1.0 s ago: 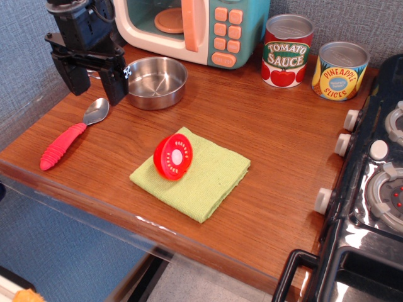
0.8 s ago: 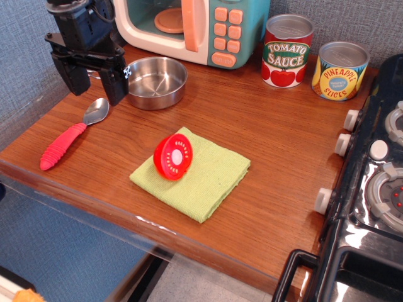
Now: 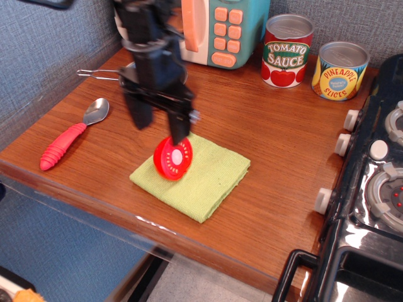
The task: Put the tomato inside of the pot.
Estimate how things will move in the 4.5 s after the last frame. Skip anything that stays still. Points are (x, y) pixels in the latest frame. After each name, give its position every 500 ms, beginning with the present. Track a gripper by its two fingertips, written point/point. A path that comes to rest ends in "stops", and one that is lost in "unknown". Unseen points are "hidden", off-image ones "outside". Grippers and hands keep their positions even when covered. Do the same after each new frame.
red toy tomato half: (173, 157) (173, 157) (173, 157) (176, 161) (174, 113) (140, 72) (139, 74) (158, 77) stops
black robot gripper: (142, 126)/(179, 142) (154, 142)/(192, 160) (147, 152)/(186, 169) (153, 159)/(181, 172) (151, 116)/(178, 123) (120, 78)/(147, 82) (122, 79)/(145, 82) (136, 77)/(163, 82) (129, 60)/(164, 67) (115, 43)/(153, 51)

